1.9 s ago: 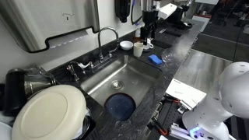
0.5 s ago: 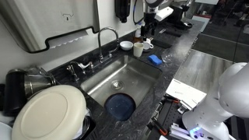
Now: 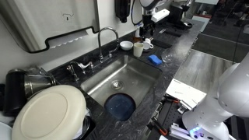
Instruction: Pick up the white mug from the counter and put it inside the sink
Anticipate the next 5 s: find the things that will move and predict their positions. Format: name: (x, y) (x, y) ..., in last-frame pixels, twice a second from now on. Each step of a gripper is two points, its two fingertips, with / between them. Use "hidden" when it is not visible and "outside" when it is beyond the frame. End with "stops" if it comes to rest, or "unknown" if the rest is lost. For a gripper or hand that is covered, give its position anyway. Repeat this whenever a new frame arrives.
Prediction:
gripper: (151, 35)/(144, 40) (151, 35)/(144, 40) (147, 33)/(143, 39) (147, 33)/(147, 38) (147, 31)/(150, 37) (147, 31)/(150, 37) (146, 34)/(151, 39) (145, 33)/(151, 37) (145, 35)/(152, 39) (141, 36)/(148, 40) (141, 39)/(147, 43)

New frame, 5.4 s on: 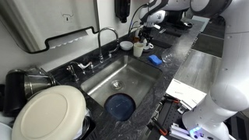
off-white mug: (139, 49) (138, 49) (138, 49) (138, 49) (139, 47) (140, 49) (138, 54) (133, 60) (128, 65) (126, 67) (124, 68)
gripper: (140, 41)/(147, 45) (140, 45)/(145, 48) (141, 46)/(143, 47) (141, 46)/(143, 47) (143, 44)/(144, 45) (145, 45)/(146, 45) (143, 50)/(144, 51) (139, 57)/(140, 58) (133, 62)/(134, 63) (131, 64)/(132, 65) (128, 65)/(129, 66)

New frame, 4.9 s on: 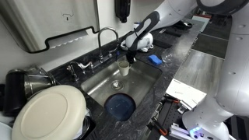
off-white mug: (124, 68) (122, 69) (120, 70) stops
gripper: (129, 65)/(130, 66) (125, 66)/(126, 67) (124, 67)/(125, 68) (122, 63)/(125, 66) (123, 59)/(128, 64) (129, 57)/(134, 62) (132, 53)/(137, 57) (140, 44)/(148, 47) (143, 37)/(153, 40) (143, 36)/(154, 38) (143, 36)/(154, 37)

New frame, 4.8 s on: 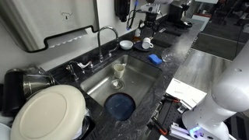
gripper: (141, 35)/(152, 37) (142, 36)/(153, 37) (120, 35)/(132, 37) (111, 34)/(123, 34) (111, 34)/(122, 34) (112, 34)/(124, 33) (118, 31)/(129, 28) (129, 30)/(138, 26) (138, 32)/(145, 28) (137, 35)/(144, 31) (137, 35)/(144, 31)

